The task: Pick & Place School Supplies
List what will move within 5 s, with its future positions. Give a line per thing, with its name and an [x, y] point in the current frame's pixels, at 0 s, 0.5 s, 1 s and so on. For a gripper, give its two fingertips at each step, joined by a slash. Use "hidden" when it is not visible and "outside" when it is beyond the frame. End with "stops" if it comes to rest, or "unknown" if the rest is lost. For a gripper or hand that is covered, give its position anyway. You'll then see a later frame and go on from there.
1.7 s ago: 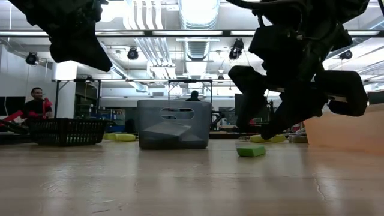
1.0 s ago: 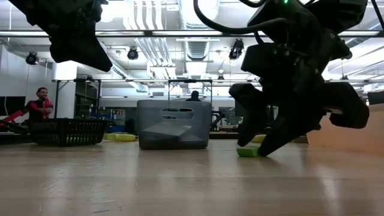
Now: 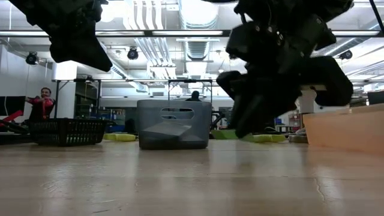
green eraser: [233, 135] [215, 102] [197, 69] [179, 37] [176, 36] [172, 36] [169, 35] [165, 32] [174, 98] [181, 148] [181, 148]
robot's left gripper: [109, 68]/[111, 65] [118, 57]/[121, 52] [132, 20]/[130, 8] [126, 20]/[124, 9] [132, 27]/[131, 17] [153, 30]/[154, 18] [155, 30]/[155, 19] [155, 35]/[156, 25] [156, 40]/[157, 32] [154, 42]/[154, 38] [127, 79]/[126, 79]
robot's right gripper: [237, 135]/[231, 133] [218, 100]/[216, 98] [205, 69]/[204, 66] [182, 37]/[182, 35] [175, 31]/[176, 29] [171, 26]/[172, 24] [172, 37]/[172, 34] [167, 29]/[168, 27] [166, 28]/[167, 26] [172, 38]/[173, 37] [191, 62]/[191, 62]

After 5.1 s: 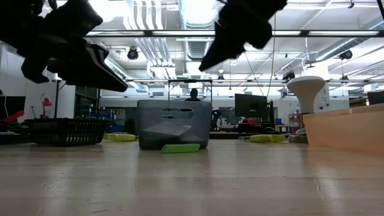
robot's left gripper: [125, 86]/[124, 86] [143, 71]/[142, 72] [163, 86]/[163, 86] [146, 127]/[144, 128] [153, 129]/[153, 131] [164, 110]/[165, 110] [161, 100]/[162, 99] [165, 95]/[167, 94] [168, 114]/[173, 113] [162, 131]/[172, 133] [164, 124]/[174, 127]
robot's right gripper: [201, 69]/[201, 68] [234, 70]/[235, 68] [261, 66]/[262, 64] [274, 76]/[275, 74] [276, 79]/[277, 77] [275, 79]/[276, 77] [273, 79]/[274, 77] [272, 79]/[273, 77] [271, 79]/[272, 77] stops

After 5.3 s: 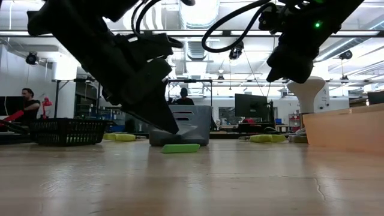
robot's left gripper: [163, 125]/[174, 127] [159, 133]/[169, 137] [159, 139]/[168, 142] [158, 143]/[167, 147] [161, 144]/[165, 145] [164, 142]/[164, 142] [178, 129]/[177, 137] [194, 128]/[194, 133] [188, 134]/[187, 140] [182, 140]/[181, 144] [180, 140]/[178, 147]
robot's right gripper: [268, 79]/[269, 77] [267, 79]/[268, 77] [266, 79]/[267, 77] [265, 79]/[266, 77] [264, 79]/[265, 77] [264, 79]/[265, 77] [263, 79]/[265, 77] stops

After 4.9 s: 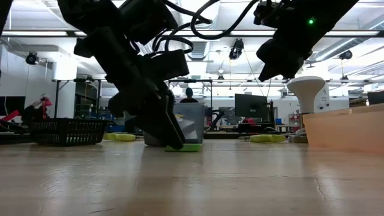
green eraser: [183, 148] [183, 148] [183, 148] [182, 148] [182, 148] [182, 148] [182, 148] [181, 149] [178, 150] [174, 150] [172, 149]
robot's left gripper: [179, 142]/[178, 147] [180, 139]/[179, 146] [178, 140]/[177, 147] [178, 139]/[175, 147] [176, 133]/[174, 143] [176, 142]/[177, 151] [175, 148]/[181, 154] [176, 146]/[180, 154] [170, 149]/[173, 157] [164, 151]/[167, 158] [164, 151]/[166, 156]

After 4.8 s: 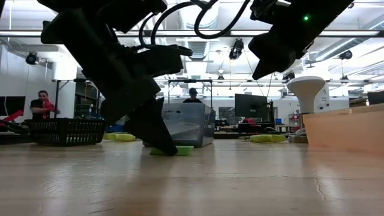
green eraser: [172, 151] [171, 147] [170, 135] [155, 111] [128, 83] [109, 79] [93, 90] [77, 113] [70, 132] [70, 137] hidden
robot's left gripper: [164, 151]/[166, 156] [165, 151]/[166, 155] [166, 133]/[168, 136] [154, 107]/[157, 108] [126, 80]/[130, 82] [105, 72]/[109, 73] [96, 84]/[101, 86] [76, 108]/[82, 110] [67, 127]/[74, 129] [69, 128]/[77, 130] [74, 121]/[84, 124]

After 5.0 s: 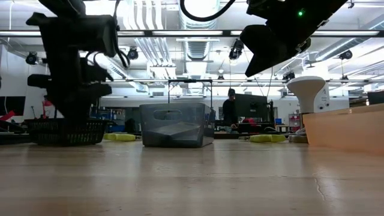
robot's left gripper: [74, 121]/[84, 124] [113, 94]/[121, 95] [152, 65]/[155, 63] [155, 16]/[147, 9] outside outside outside stops
robot's right gripper: [247, 74]/[249, 73] [247, 74]/[249, 73] [247, 74]/[249, 73] [247, 74]/[249, 73] [248, 75]/[249, 73] [230, 65]/[232, 64] [238, 71]/[238, 75] [341, 59]/[343, 66] outside outside outside

